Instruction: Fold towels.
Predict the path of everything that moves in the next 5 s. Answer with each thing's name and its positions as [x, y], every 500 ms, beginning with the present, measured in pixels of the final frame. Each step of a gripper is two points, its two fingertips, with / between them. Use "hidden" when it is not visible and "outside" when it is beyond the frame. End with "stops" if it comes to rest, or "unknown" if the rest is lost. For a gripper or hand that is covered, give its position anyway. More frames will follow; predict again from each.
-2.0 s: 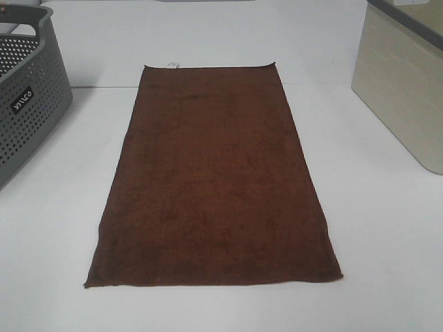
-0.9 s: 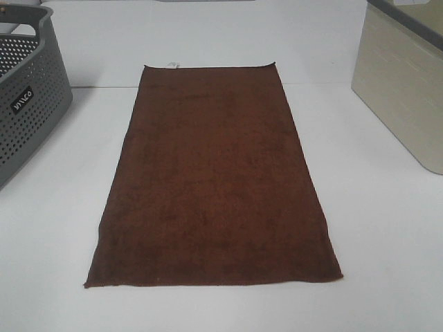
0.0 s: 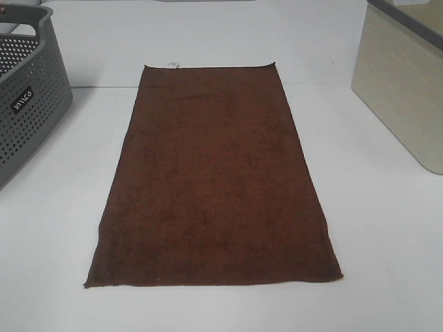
brown towel: [213, 181] [213, 181] [213, 181] [213, 181] [213, 181] [213, 181] [213, 181] [214, 181] [216, 181] [213, 190] [206, 216]
left gripper: outside outside outside outside outside [54, 221]/[11, 243] [86, 229]/[50, 249] [129, 231]/[100, 250] [136, 239]/[126, 248] [117, 256]/[114, 261] [91, 303]/[88, 309]
right gripper: outside outside outside outside outside [359, 220]/[418, 237] [336, 222]/[389, 241] [302, 234]/[345, 251] [304, 242]/[318, 250] [313, 255]/[316, 260] [330, 278]/[332, 285]

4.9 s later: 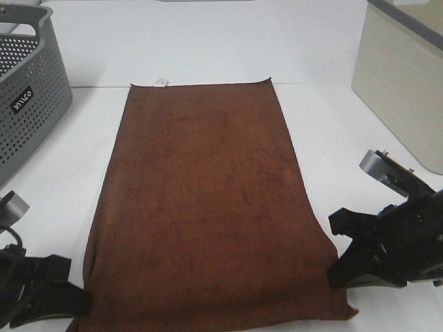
brown towel: [206, 214] [203, 224] [201, 176] [203, 152] [203, 146] [202, 141] stops
left gripper: [91, 302]/[89, 307] [89, 313]/[86, 319] [107, 188]/[105, 193] [131, 116]/[128, 120] [144, 99]/[119, 106] [156, 86]/[108, 96] [163, 86]/[99, 100] [152, 102]/[116, 119] [134, 122]/[94, 138] [132, 149]/[91, 164] [137, 153]/[102, 163]
right gripper: [329, 277]/[332, 283] [335, 290]/[338, 296] [307, 173]/[310, 178] [288, 102]/[291, 106] [275, 92]/[292, 97] [263, 86]/[293, 93] [259, 84]/[299, 93] [263, 94]/[305, 106] [266, 119]/[310, 133] [265, 149]/[308, 165] [264, 153]/[298, 166]

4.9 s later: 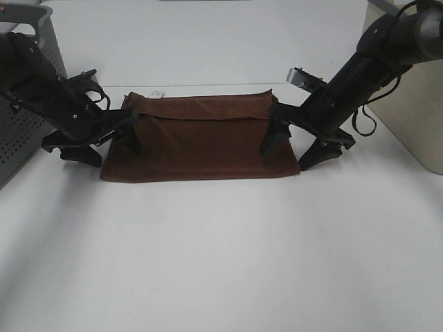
brown towel: [201, 138] [200, 139] [201, 152] [197, 154] [194, 156] [192, 153] [192, 152] [191, 152] [186, 152] [183, 152] [182, 152]
left gripper: [139, 151]/[100, 163] [124, 161]/[118, 162] [111, 170]/[107, 172] [110, 156]/[105, 157] [108, 141]/[104, 143] [114, 134]/[109, 136] [126, 137]/[94, 146] [125, 147]/[94, 156] [113, 149]/[106, 150] [115, 149]/[93, 152] [117, 150]/[85, 153]
right gripper: [262, 152]/[301, 167] [278, 158]/[282, 160] [292, 176]/[296, 177] [289, 158]/[293, 159] [285, 140]/[290, 142] [279, 136]/[283, 137] [266, 134]/[299, 141] [262, 128]/[307, 137] [263, 125]/[307, 134] [263, 117]/[309, 126] [264, 112]/[309, 121]

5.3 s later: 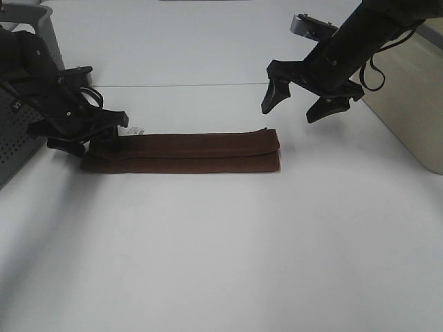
brown towel: [182, 152] [184, 147] [187, 142] [191, 140] [200, 142] [209, 145] [213, 146] stops
left gripper: [118, 150]/[84, 154] [133, 129]/[110, 131] [149, 108]/[136, 109] [163, 86]/[154, 88] [172, 65]/[153, 71] [181, 44]/[153, 55] [180, 38]/[148, 49] [165, 38]/[132, 47] [134, 18]/[95, 21] outside outside
right gripper: [264, 112]/[309, 121] [264, 108]/[310, 117] [264, 103]/[310, 114] [256, 98]/[302, 111] [234, 91]/[276, 111] [212, 84]/[250, 110] [204, 94]/[240, 122] [217, 116]/[253, 139] [258, 115]/[305, 129] [318, 103]/[378, 110] outside

